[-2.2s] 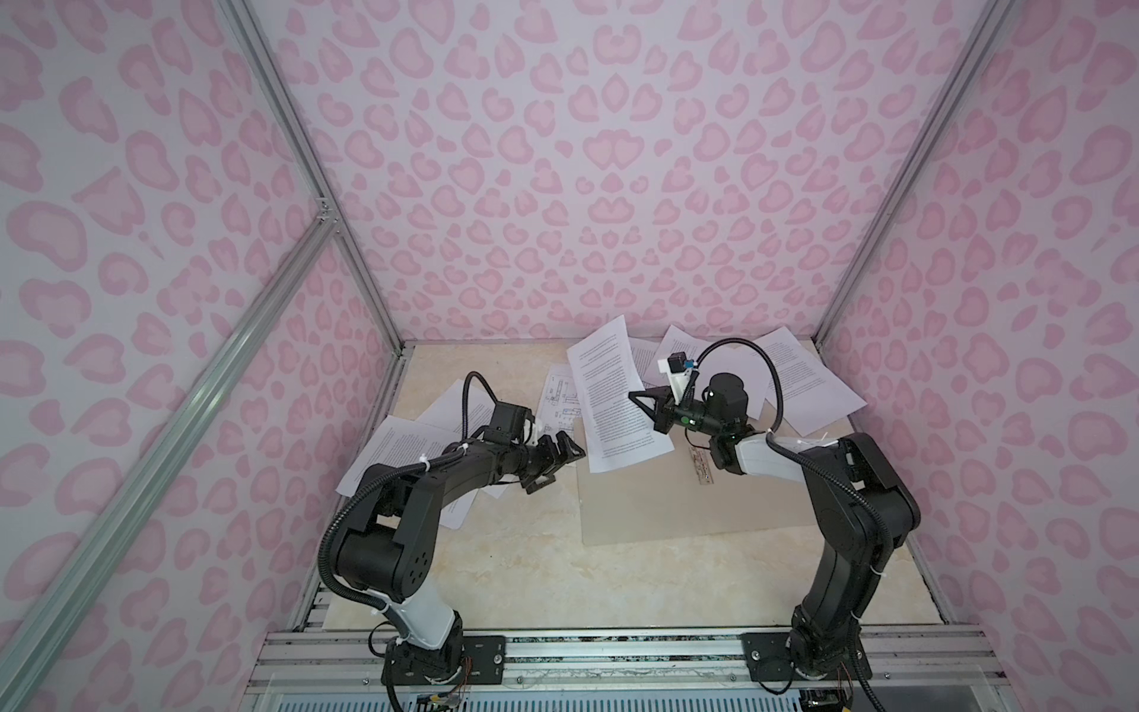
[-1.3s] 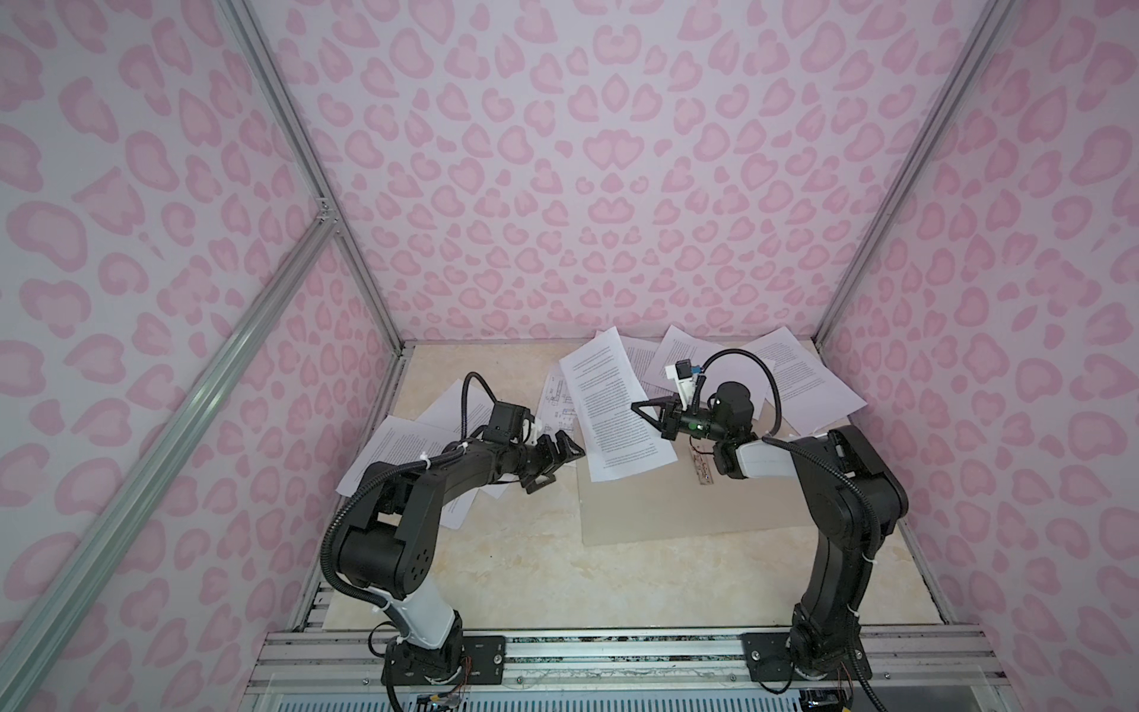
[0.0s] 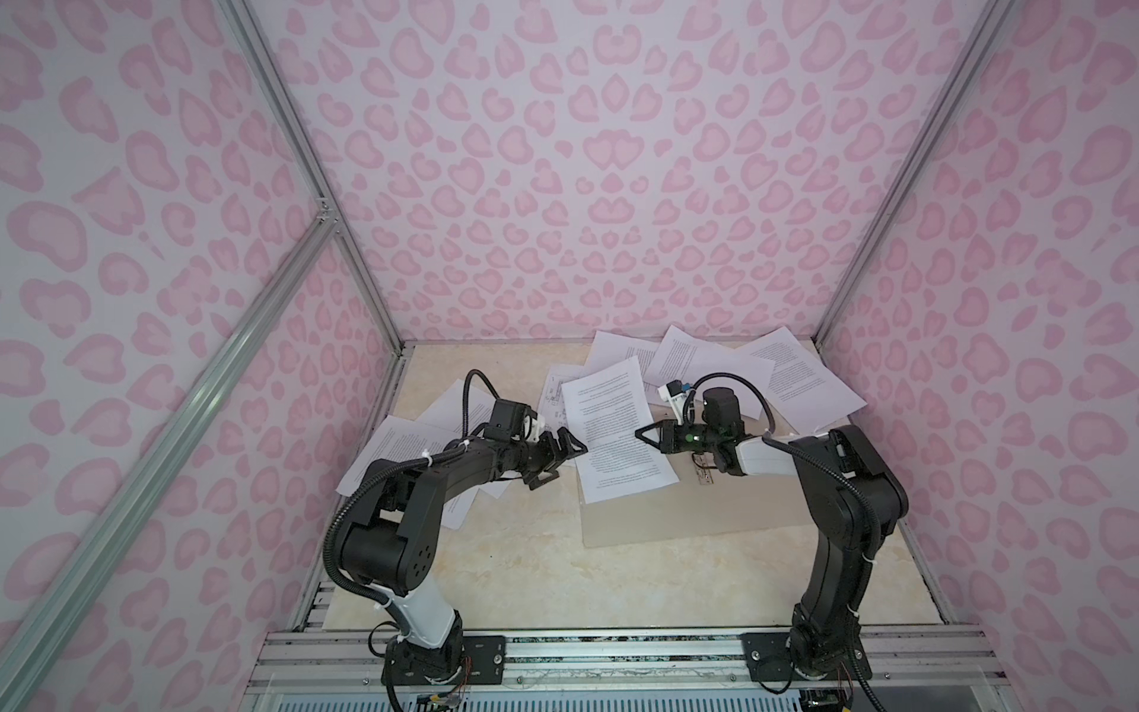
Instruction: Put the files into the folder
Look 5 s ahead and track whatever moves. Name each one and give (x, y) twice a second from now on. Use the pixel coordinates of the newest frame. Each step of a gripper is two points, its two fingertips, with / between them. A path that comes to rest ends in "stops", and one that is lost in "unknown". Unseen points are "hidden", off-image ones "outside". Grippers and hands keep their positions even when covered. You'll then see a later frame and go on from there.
printed text sheet: (616, 429) (623, 438) (626, 441) (625, 443) (622, 441) (619, 439) (625, 441) (630, 438) (629, 438) (628, 448) (630, 460)
robot's left gripper: (560, 473)/(586, 450) (562, 466)/(589, 443) (572, 449)/(599, 427) (576, 443)/(603, 422) (577, 443)/(602, 422) (571, 440)/(595, 416) (571, 440)/(595, 416) (573, 439)/(596, 415) (573, 439)/(597, 415) (577, 432)/(601, 407) (569, 437)/(594, 413)
robot's right gripper: (635, 433)/(636, 433) (643, 442)/(644, 441) (647, 448)/(648, 448) (644, 450)/(645, 450) (637, 448)/(638, 448) (631, 439)/(632, 440) (646, 446)/(646, 446) (654, 436)/(655, 436) (641, 440)/(642, 440) (650, 461)/(651, 461) (652, 463)/(653, 463)

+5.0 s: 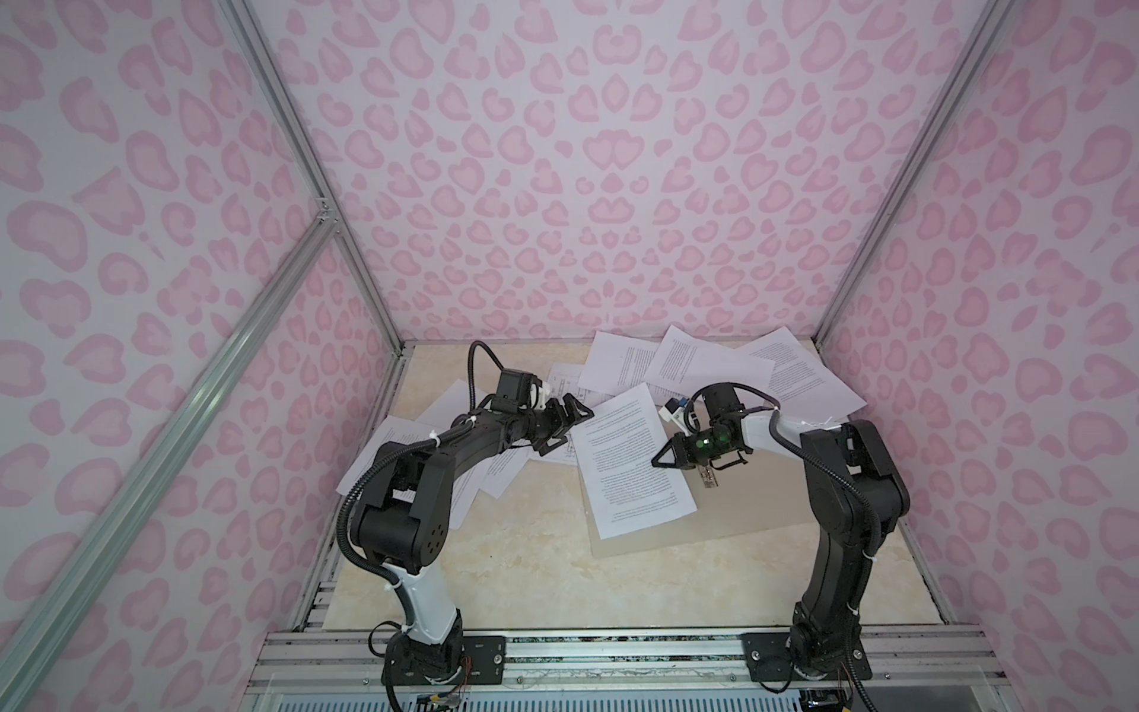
printed text sheet: (630, 461) (633, 466) (635, 471) (635, 478) (637, 479) stops
robot's left gripper: (569, 437)/(593, 414) (571, 446)/(597, 423) (572, 453)/(598, 430) (575, 453)/(601, 431) (575, 453)/(601, 430) (586, 441)/(603, 426) (585, 444)/(596, 434) (582, 446)/(587, 443) stops
robot's right gripper: (652, 464)/(653, 464) (652, 470)/(653, 471) (655, 473)/(657, 473) (652, 481)/(653, 481) (663, 484)/(664, 484) (665, 483)/(666, 483) (665, 484)/(666, 484) (665, 484)/(666, 484) (665, 484)/(666, 484) (672, 487)/(673, 487) (663, 491)/(664, 491)

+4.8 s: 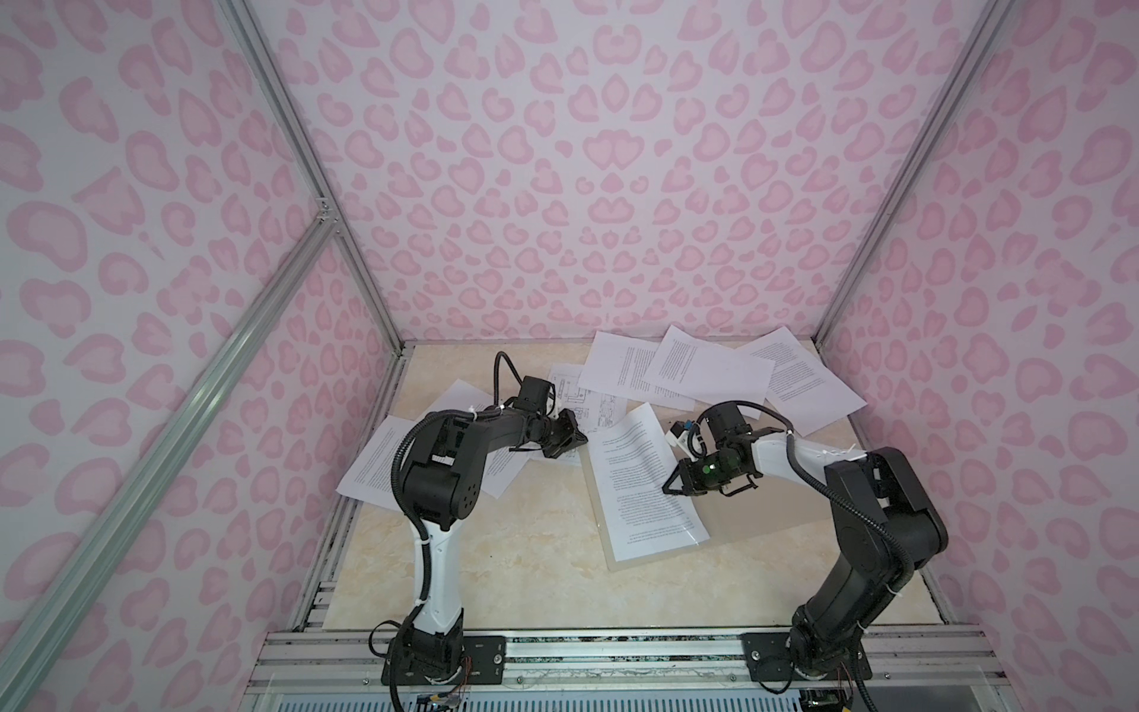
robot's left gripper: (585, 443)/(586, 443) (585, 442)/(586, 442) (585, 443)/(586, 442) (585, 442)/(585, 442) (585, 441)/(586, 441) (585, 435)/(589, 431) (576, 439)/(577, 438) (579, 464)/(580, 463) (582, 461)/(583, 460) (580, 460)/(585, 456) (580, 427)/(590, 420)
robot's right gripper: (664, 490)/(665, 490) (669, 483)/(670, 483) (665, 487)/(666, 487) (666, 493)/(667, 493) (673, 497)/(674, 497) (664, 498)/(665, 498) (666, 495)/(668, 495) (665, 495)/(666, 495) (661, 501)/(662, 501) (663, 490)/(671, 489) (672, 454)/(689, 452)

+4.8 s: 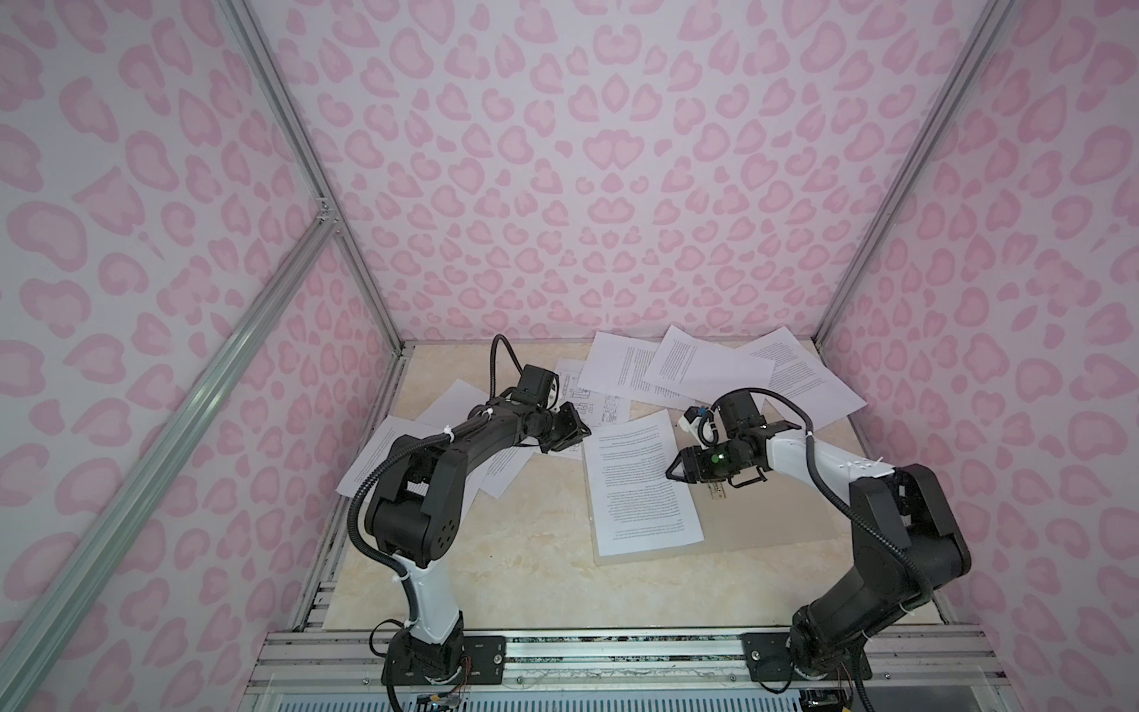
printed text sheet: (422, 468) (422, 468) (422, 468) (422, 468) (422, 468) (422, 468) (422, 468) (422, 468) (422, 467) (427, 457) (436, 435)
robot's left gripper: (582, 438)/(591, 432) (523, 426)/(561, 409) (450, 509)/(482, 475) (559, 481)/(589, 468) (568, 462)/(595, 448) (491, 466)/(517, 439) (476, 472)/(500, 443) (447, 483)/(472, 447) (391, 516)/(405, 470) (413, 496)/(422, 455) (427, 466)/(431, 440)
robot's right gripper: (667, 475)/(683, 474) (677, 428)/(713, 423) (693, 414)/(725, 420) (731, 490)/(732, 490) (705, 440)/(706, 441) (698, 422)/(711, 428) (708, 455)/(709, 455) (687, 413)/(693, 416) (666, 434)/(679, 437) (660, 431)/(676, 436) (656, 427)/(669, 434)

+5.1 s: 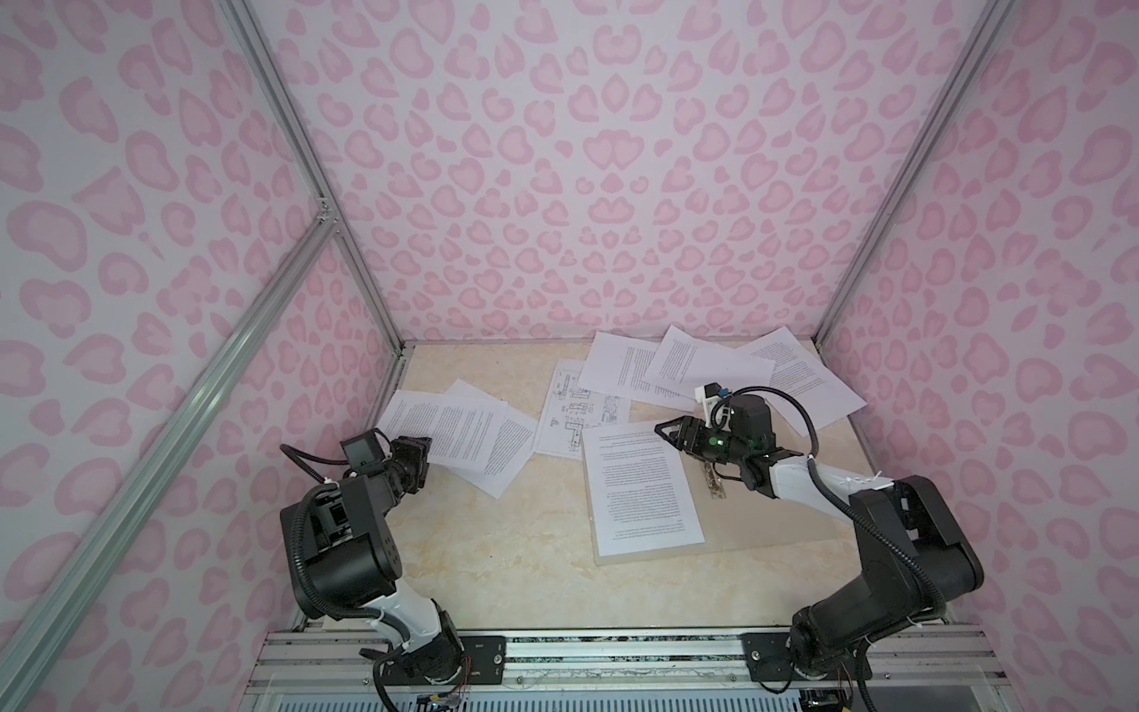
printed text sheet: (438, 431) (493, 407) (549, 383) (598, 367) (639, 364) (624, 368) (654, 373) (653, 350) (653, 341) stops
robot's left gripper: (427, 462)/(429, 439) (427, 446)/(427, 445) (510, 357)/(511, 356) (648, 350)/(649, 349) (623, 352)/(623, 352) (605, 358)/(605, 357) (637, 339)/(638, 338) (647, 325)/(647, 325) (630, 335)/(630, 334) (647, 316)/(647, 316) (636, 327)/(636, 327)
robot's right gripper: (656, 427)/(669, 434) (659, 425)/(672, 432) (694, 396)/(718, 407) (690, 365)/(701, 377) (681, 346)/(676, 356) (668, 350)/(662, 359) (664, 353)/(657, 366) (676, 342)/(664, 357) (678, 344)/(665, 360) (673, 346)/(660, 365) (686, 335)/(670, 354)

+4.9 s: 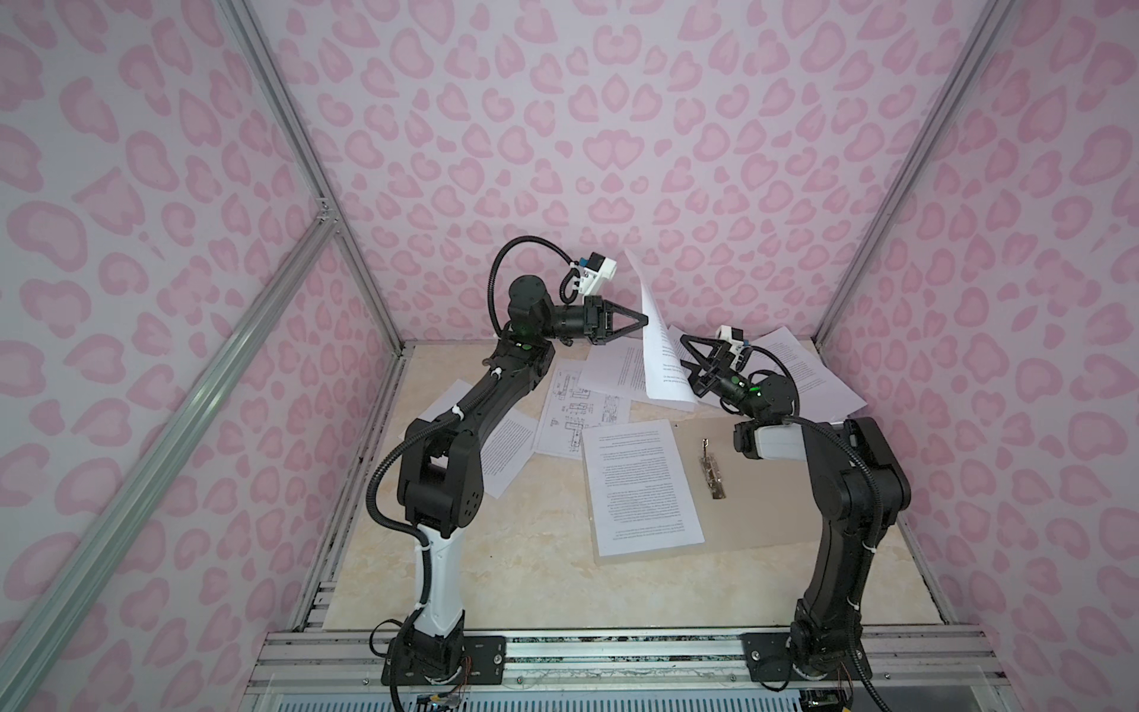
printed text sheet: (641, 486) (641, 486) (641, 486) (641, 486) (639, 484) (636, 480) (625, 480) (583, 499) (557, 515) stops
printed text sheet: (657, 335) (651, 354) (675, 353) (708, 346) (735, 350) (758, 361) (771, 370) (727, 390) (694, 409) (669, 420) (672, 472)
tan folder with metal clip: (712, 481) (712, 481) (712, 481) (712, 481) (710, 480) (706, 478) (693, 478) (653, 485) (629, 492) stops
robot's left gripper: (646, 320)/(646, 320) (617, 344)/(617, 344) (611, 350)/(612, 345) (601, 418)/(631, 409) (681, 466)/(719, 481) (685, 481)/(722, 504) (666, 476)/(703, 499) (619, 502)/(656, 524) (597, 499)/(634, 517) (564, 481)/(603, 478) (539, 507)/(574, 488)
robot's right gripper: (683, 337)/(668, 357) (682, 338)/(669, 354) (672, 353)/(671, 354) (731, 325)/(730, 325) (775, 335)/(775, 336) (783, 350)/(783, 351) (787, 348)/(787, 349) (731, 364)/(731, 365) (699, 387)/(699, 387) (682, 387)/(682, 388) (697, 456)/(698, 457)

